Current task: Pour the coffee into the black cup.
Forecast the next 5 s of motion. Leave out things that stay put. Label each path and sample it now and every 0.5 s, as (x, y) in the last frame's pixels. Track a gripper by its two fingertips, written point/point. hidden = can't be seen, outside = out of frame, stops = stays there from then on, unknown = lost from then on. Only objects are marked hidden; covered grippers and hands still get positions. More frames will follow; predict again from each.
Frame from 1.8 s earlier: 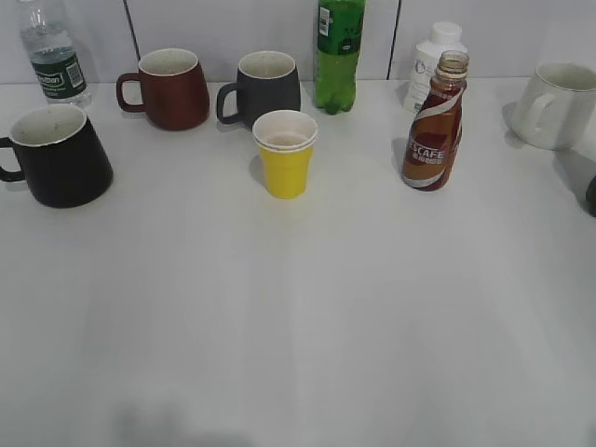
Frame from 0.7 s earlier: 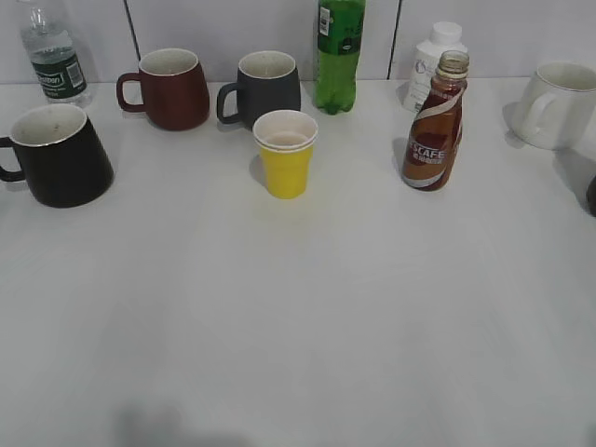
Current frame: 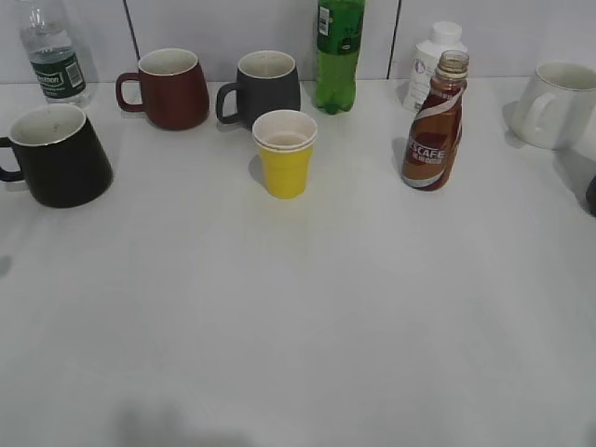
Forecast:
black mug with white interior: (58, 156) (58, 156) (58, 156) (58, 156) (59, 155) (62, 154) (63, 153) (64, 153) (64, 151) (75, 144) (76, 141)
robot's left gripper: outside outside outside outside/(6, 174) outside/(17, 173) outside/(22, 168) outside/(23, 157) outside/(23, 156) outside/(29, 147) (36, 122)/(53, 126) (42, 120)/(45, 121)

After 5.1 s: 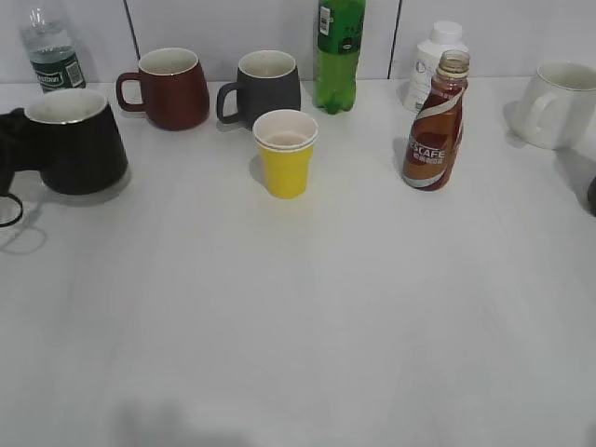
black mug with white interior: (74, 141) (74, 99) (171, 140) (185, 154) (186, 156) (186, 157) stops
robot's left gripper: (35, 116)/(38, 117) (35, 68)/(37, 69) (144, 97)/(146, 98) (166, 108)/(168, 109) (167, 109)/(169, 110) (167, 110)/(169, 111) (166, 116)/(168, 117) stops
robot's right gripper: outside outside outside outside outside outside outside outside (525, 177)/(585, 153) (445, 177)/(500, 159) (412, 171)/(460, 155)

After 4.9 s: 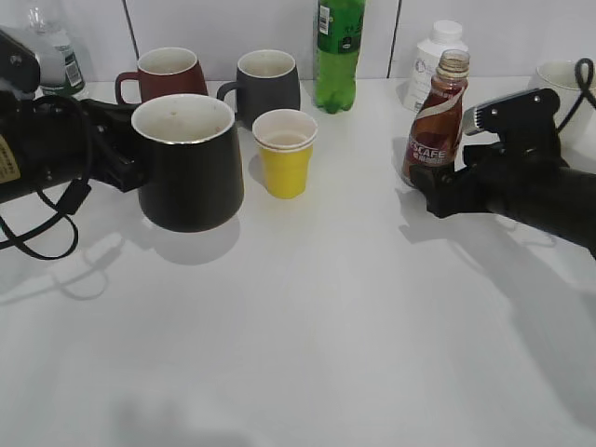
black mug with white interior: (186, 161) (186, 161) (186, 162) (188, 167) (195, 166) (267, 137) (334, 147) (352, 147) (362, 141) (368, 152) (369, 155)
brown Nescafe coffee bottle: (436, 128) (432, 126) (431, 126) (431, 124) (426, 86) (434, 15) (444, 0) (447, 5) (449, 12) stops
robot's left gripper: (166, 116)/(168, 117) (166, 116)/(168, 118) (166, 117)/(169, 118) (169, 120)/(171, 121) (175, 115)/(177, 116) (255, 86)/(257, 88) (325, 87)/(328, 88) (338, 95)/(340, 97) (343, 80)/(345, 82) (355, 89)/(358, 92) (356, 91)/(358, 93)
robot's right gripper: (416, 175)/(464, 158) (397, 148)/(441, 134) (397, 148)/(433, 137) (397, 147)/(433, 137) (389, 120)/(426, 103) (393, 42)/(433, 3) (407, 23)/outside (414, 30)/outside (416, 31)/outside stops

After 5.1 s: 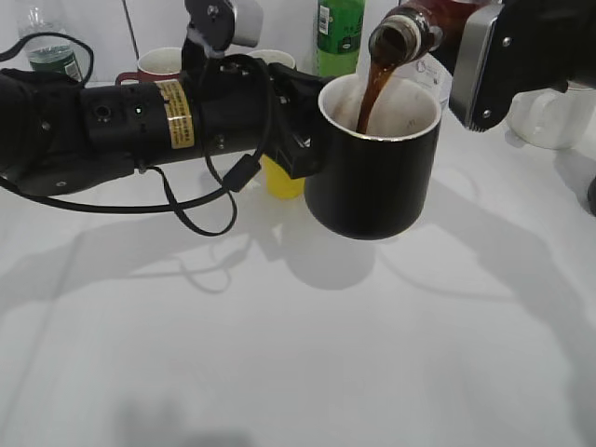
black mug with white interior: (369, 156) (369, 157) (369, 158) (368, 158) (367, 159) (366, 160) (365, 160) (355, 137) (318, 82) (208, 56) (121, 62)
brown Nescafe coffee bottle: (446, 12) (445, 12) (443, 11) (441, 11) (441, 11) (440, 11) (442, 11) (446, 12) (442, 2) (430, 0) (422, 0)
robot's left gripper: (356, 91)/(358, 93) (356, 93)/(358, 95) (356, 93)/(357, 95) (354, 94)/(356, 96) (353, 96)/(355, 98) (353, 96)/(355, 98) (352, 97)/(354, 99) (338, 77)/(340, 79) (307, 33)/(309, 34) outside/(181, 1) (71, 22)/(73, 23)
robot's right gripper: (420, 30)/outside (421, 30)/outside (422, 29)/outside (424, 28)/outside (427, 24)/outside (429, 21)/outside (426, 19)/outside (411, 34)/outside (396, 30)/outside (393, 17)/outside outside

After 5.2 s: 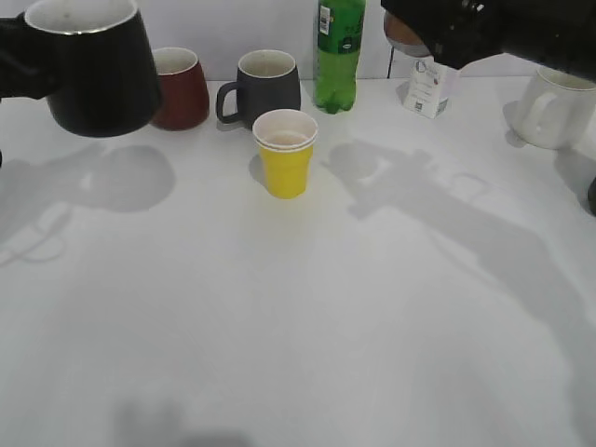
black mug with white interior: (94, 64) (94, 90) (100, 125) (109, 144) stops
brown Nescafe coffee bottle: (420, 0) (420, 0) (421, 0) (422, 0) (422, 0) (422, 0) (424, 0) (429, 5) (434, 45) (431, 116) (424, 127)
robot's left gripper: (52, 23)/(54, 24) (46, 54)/(49, 55) (54, 101)/(57, 101) (69, 125)/(71, 125) (71, 126)/(74, 127) (67, 128)/(79, 129) (61, 129)/(78, 131) (45, 143)/(64, 144) (16, 146)/(37, 147) (8, 114)/(29, 116) (10, 114)/(32, 117)
robot's right gripper: outside outside outside outside outside outside outside outside (401, 71)/(441, 58) (398, 153)/(434, 138) (389, 153)/(424, 141)

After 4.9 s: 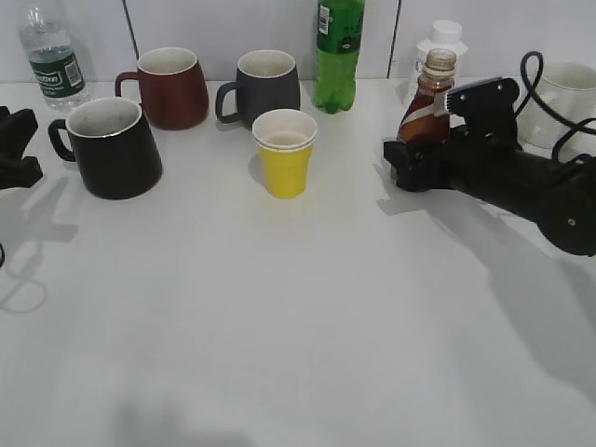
robot's left gripper: (9, 114)/(31, 117) (10, 114)/(32, 117) (25, 134)/(46, 138) (22, 170)/(54, 169) outside/(16, 156) outside/(10, 188) outside outside stops
robot's right gripper: (390, 152)/(425, 141) (386, 156)/(428, 144) (395, 185)/(440, 173) (427, 189)/(477, 176) (500, 169)/(559, 157) (508, 153)/(565, 151) outside outside stops

